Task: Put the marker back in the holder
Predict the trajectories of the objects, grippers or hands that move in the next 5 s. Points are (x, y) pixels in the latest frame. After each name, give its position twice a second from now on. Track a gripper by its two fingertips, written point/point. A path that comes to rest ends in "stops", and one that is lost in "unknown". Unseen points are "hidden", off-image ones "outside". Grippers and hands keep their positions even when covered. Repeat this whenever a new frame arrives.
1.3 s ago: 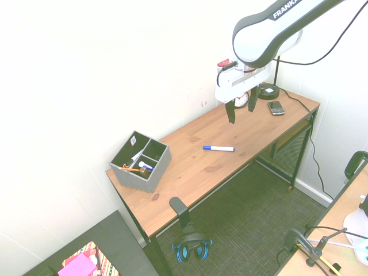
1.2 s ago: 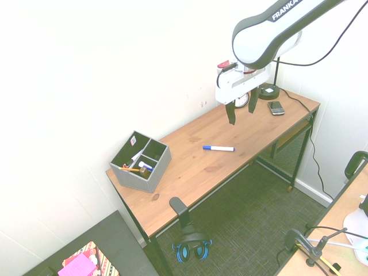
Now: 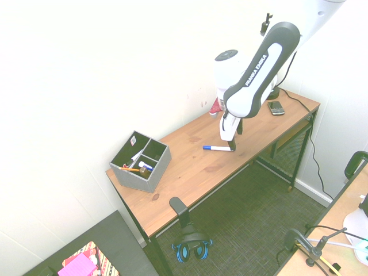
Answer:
white marker with blue cap: (219, 148) (219, 148) (219, 148) (219, 149) (211, 149) (200, 148) (165, 147) (162, 148) (160, 150) (159, 156) (156, 160)
robot gripper: (233, 151)/(240, 134) (224, 157)/(230, 141) (220, 155)/(224, 144) (220, 153)/(222, 148) (212, 152)/(215, 148) (201, 152)/(205, 148) (163, 149)/(169, 146) (159, 150)/(165, 148) (157, 152)/(163, 150) (155, 155)/(164, 154) (152, 156)/(164, 156)

